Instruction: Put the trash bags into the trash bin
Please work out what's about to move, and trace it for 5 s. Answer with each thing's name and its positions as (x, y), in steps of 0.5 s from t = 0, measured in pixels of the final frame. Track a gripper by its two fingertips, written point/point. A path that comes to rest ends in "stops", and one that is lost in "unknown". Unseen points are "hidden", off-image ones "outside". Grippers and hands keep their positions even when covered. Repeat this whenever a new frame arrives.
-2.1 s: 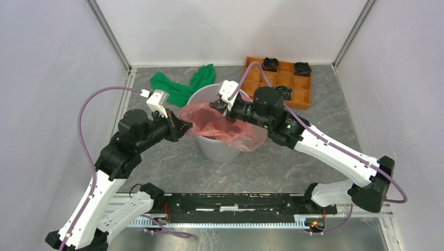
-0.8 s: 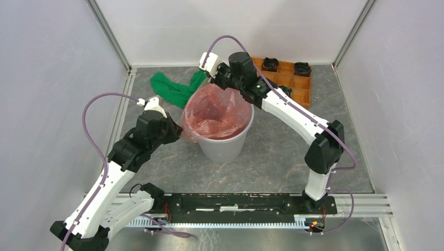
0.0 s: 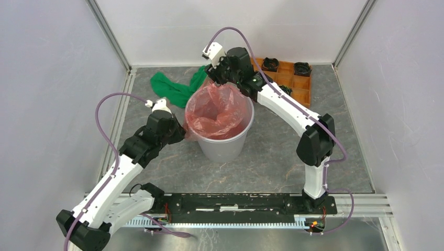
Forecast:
robot's left gripper: (183, 131)/(184, 131) (186, 133)/(187, 133) (189, 135)/(190, 135) (192, 138)/(192, 138) (196, 142)/(196, 142) (195, 143)/(195, 143) (182, 138)/(189, 137) (184, 139)/(193, 138) (184, 139)/(193, 137) (177, 135)/(186, 133) (178, 133)/(187, 131)
robot's right gripper: (210, 75)/(218, 65) (232, 77)/(250, 61) (233, 88)/(244, 79) (249, 81)/(250, 81) (262, 98)/(265, 96) (263, 103)/(281, 94) (243, 134)/(249, 116) (229, 135)/(230, 125) (225, 133)/(225, 128) (226, 134)/(226, 134) (233, 145)/(233, 145)

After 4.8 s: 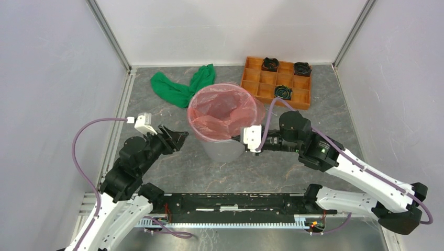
pink plastic trash bag: (224, 114) (225, 120) (225, 121) (226, 121) (228, 120) (229, 120) (229, 120) (230, 118) (226, 118) (218, 119) (186, 122)
white trash bin: (222, 122) (223, 122) (223, 122) (224, 122) (225, 121) (227, 121) (227, 121) (228, 121) (224, 120) (217, 119) (186, 122)
robot's left gripper: (178, 134)/(187, 132) (178, 131)/(187, 129) (180, 135)/(189, 131) (181, 137)/(193, 132) (185, 136)/(196, 131) (187, 137)/(198, 132) (188, 137)/(199, 131) (179, 140)/(192, 132) (165, 138)/(177, 130) (159, 134)/(173, 128) (139, 126)/(152, 123)
robot's right gripper: (232, 137)/(232, 137) (237, 161)/(237, 161) (235, 162)/(238, 149) (268, 133)/(281, 126) (267, 100)/(282, 95) (259, 101)/(268, 97) (254, 113)/(257, 111) (272, 116)/(286, 112) (267, 117)/(283, 110) (248, 118)/(262, 108) (220, 128)/(234, 119)

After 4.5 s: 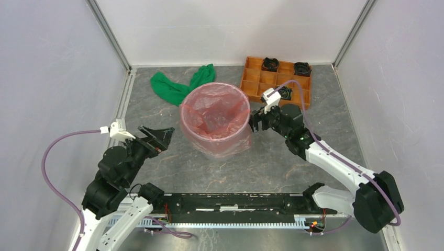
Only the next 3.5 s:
pink plastic trash bag: (216, 119) (184, 123) (168, 125) (163, 124) (153, 121) stops
white trash bin: (216, 119) (184, 123) (168, 125) (163, 124) (153, 121) stops
robot's left gripper: (159, 134)/(172, 127) (138, 127)/(152, 123) (134, 128)/(149, 124) (136, 127)/(151, 123) (135, 125)/(151, 121) (150, 110)/(167, 105) (145, 102)/(162, 98) (144, 101)/(161, 97)
robot's right gripper: (246, 118)/(260, 109) (218, 129)/(232, 120) (188, 150)/(197, 134) (179, 143)/(189, 125) (192, 144)/(204, 126) (254, 122)/(275, 105) (267, 108)/(292, 93) (272, 106)/(298, 93)

